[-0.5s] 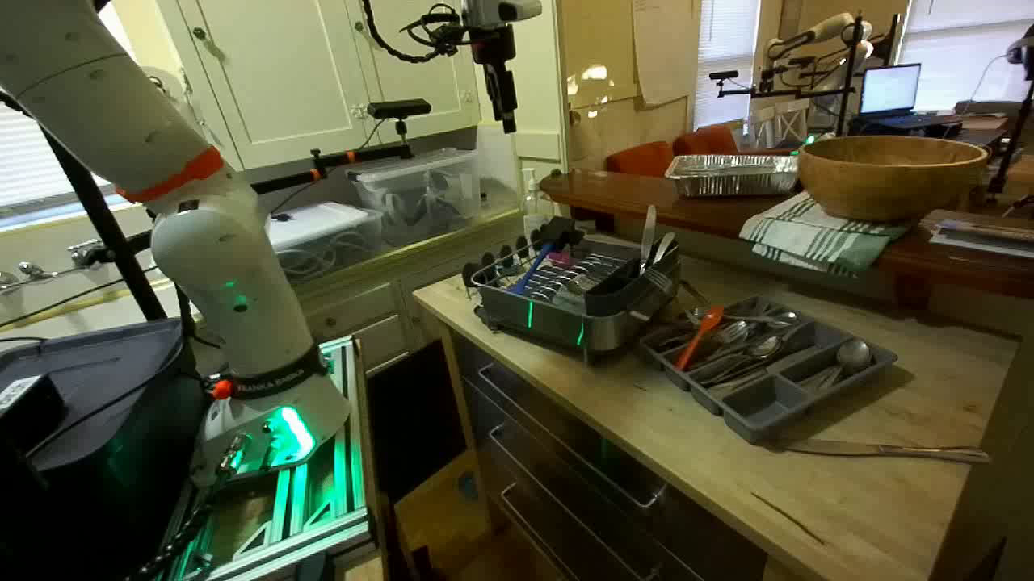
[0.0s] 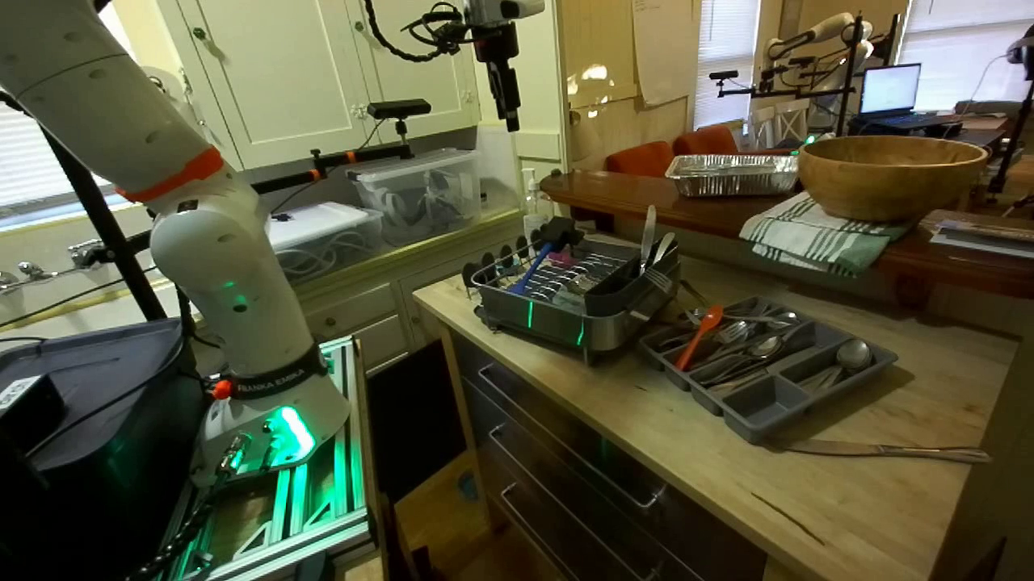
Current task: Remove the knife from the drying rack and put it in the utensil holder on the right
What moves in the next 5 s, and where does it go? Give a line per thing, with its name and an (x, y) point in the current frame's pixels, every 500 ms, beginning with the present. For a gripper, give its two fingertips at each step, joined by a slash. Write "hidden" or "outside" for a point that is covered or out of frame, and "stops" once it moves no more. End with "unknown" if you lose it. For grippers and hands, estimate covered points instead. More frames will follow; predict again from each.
gripper: (516, 131)/(506, 120) (572, 133)/(566, 119) (629, 153)/(619, 147) (625, 179)/(615, 176) (627, 187)/(616, 186) (632, 214)/(621, 215) (651, 212)/(642, 214) (666, 213)/(659, 216) (665, 213)/(661, 218) (655, 210)/(655, 218) (653, 212)/(653, 216)

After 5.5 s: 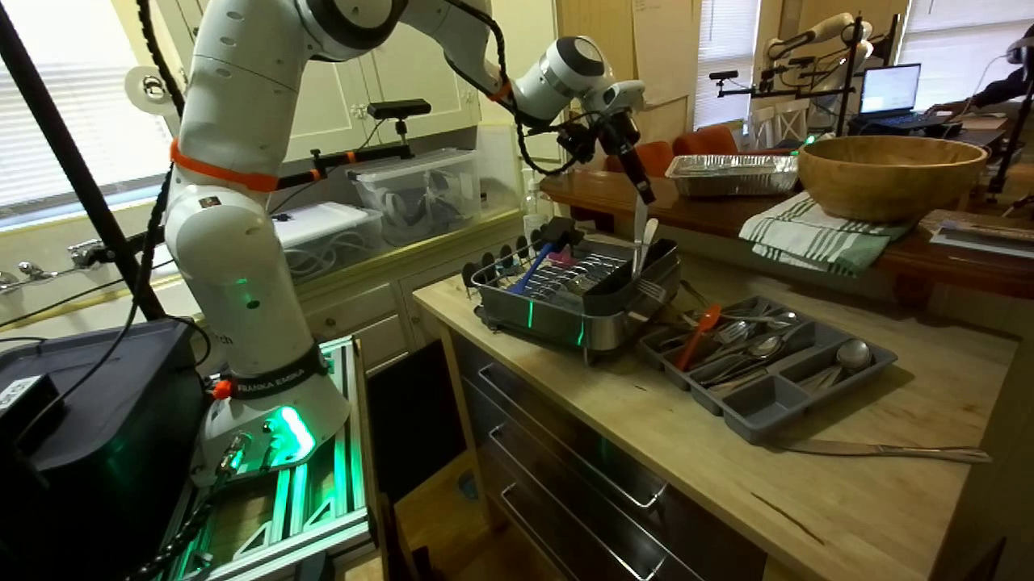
silver table knife: (637, 247) (641, 214) (659, 171) (688, 154) (717, 184) (719, 200) (724, 243) (725, 262) (725, 280) (723, 303) (725, 311)
gripper: (652, 201)/(653, 202) (650, 167)/(650, 168) (664, 113)/(665, 112) (700, 81)/(701, 80) (732, 124)/(734, 124) (735, 131)/(736, 130) (753, 183)/(755, 183) (748, 212)/(751, 212) (763, 219)/(765, 219) (769, 259)/(772, 259) (775, 262)/(777, 263)

